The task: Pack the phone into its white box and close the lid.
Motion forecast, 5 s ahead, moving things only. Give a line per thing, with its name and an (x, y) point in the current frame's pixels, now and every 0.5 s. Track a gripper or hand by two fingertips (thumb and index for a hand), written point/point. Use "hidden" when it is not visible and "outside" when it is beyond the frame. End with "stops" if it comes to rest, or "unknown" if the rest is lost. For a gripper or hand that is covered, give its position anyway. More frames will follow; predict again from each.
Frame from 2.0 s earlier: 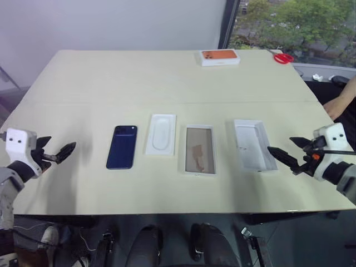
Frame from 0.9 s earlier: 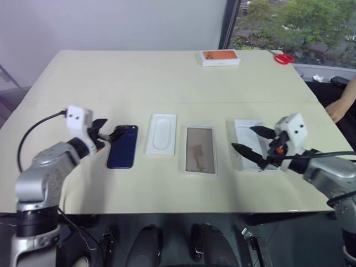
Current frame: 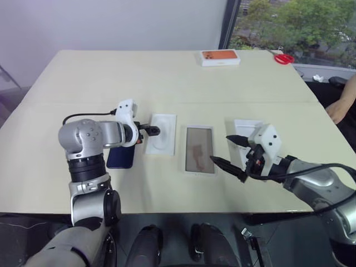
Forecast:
white insert tray: (161, 134) (162, 134) (164, 133) (185, 132) (191, 138) (197, 144) (200, 149) stops
left gripper: (160, 131)/(149, 130) (168, 135)/(155, 133) (156, 139)/(155, 140) (175, 139)/(172, 141) (183, 142)/(177, 143) (191, 146)/(182, 145) (194, 147)/(183, 146) (156, 140)/(144, 134) (158, 168)/(151, 150) stops
right gripper: (210, 156)/(226, 137) (209, 157)/(225, 136) (207, 157)/(224, 137) (205, 157)/(220, 136) (205, 157)/(220, 135) (205, 156)/(221, 135) (205, 156)/(221, 135) (201, 145)/(205, 139) (191, 141)/(193, 139) (197, 139)/(199, 137) (225, 135)/(227, 133)

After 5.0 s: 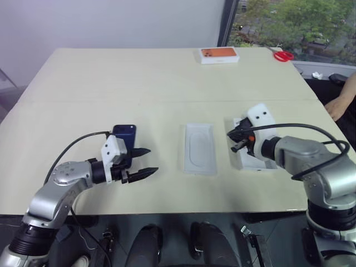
dark blue phone: (122, 147) (118, 148) (117, 148) (136, 149) (133, 146) (134, 145) (148, 141) (197, 132) (199, 144) (204, 145) (202, 147)
left gripper: (159, 168)/(151, 150) (126, 149)/(117, 144) (112, 140)/(102, 141) (136, 145)/(124, 147) (141, 148)/(128, 150) (134, 152)/(130, 154) (147, 148)/(144, 150) (194, 141)/(192, 144) (199, 150)/(195, 151) (202, 151)/(198, 153) (203, 146)/(192, 151)
right gripper: (227, 135)/(229, 132) (190, 139)/(192, 137) (155, 147)/(157, 144) (142, 152)/(144, 150) (141, 151)/(142, 149) (141, 152)/(143, 150) (160, 147)/(162, 145) (209, 138)/(210, 136) (223, 147)/(225, 145) (228, 150)/(229, 149) (228, 150)/(229, 148)

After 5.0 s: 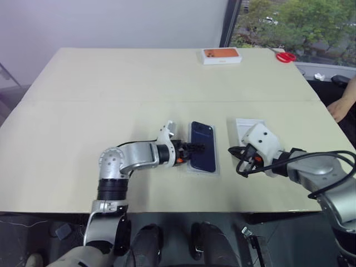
white box lid with blue phone picture: (256, 145) (256, 145) (256, 145) (256, 145) (225, 133) (187, 118) (178, 127) (177, 144) (190, 151) (192, 149) (196, 147)
left gripper: (205, 147)/(194, 151) (173, 139)/(163, 141) (156, 141)/(147, 131) (171, 161)/(165, 147) (163, 157)/(157, 144) (152, 147)/(144, 135) (155, 143)/(147, 131) (167, 144)/(160, 132) (189, 150)/(182, 137) (181, 140)/(175, 133) (182, 144)/(178, 139)
right gripper: (228, 150)/(229, 149) (224, 146)/(226, 145) (224, 137)/(226, 136) (231, 142)/(239, 144) (206, 133)/(213, 135) (177, 119)/(181, 121) (172, 117)/(178, 124) (177, 120)/(185, 133) (216, 115)/(221, 120) (215, 128)/(219, 131) (214, 139)/(216, 139)
human hand: (327, 108)/(334, 122) (326, 108)/(334, 122) (329, 108)/(337, 122) (326, 107)/(334, 121) (325, 107)/(332, 120) (323, 106)/(331, 119) (321, 105)/(329, 118) stops

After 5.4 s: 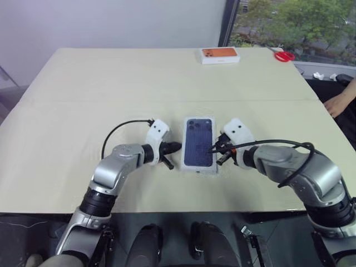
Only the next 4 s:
left gripper: (182, 146)/(181, 144) (185, 146)/(184, 144) (185, 147)/(184, 146) (186, 146)/(185, 145) (181, 140)/(180, 139) (191, 137)/(190, 135) (186, 132)/(185, 130) (143, 132)/(141, 130) (120, 137)/(118, 136)
right gripper: (212, 147)/(214, 145) (216, 149)/(217, 146) (216, 148)/(217, 146) (216, 146)/(217, 144) (225, 145)/(226, 143) (216, 159)/(218, 157) (213, 152)/(215, 150) (231, 134)/(232, 133) (240, 132)/(241, 130)

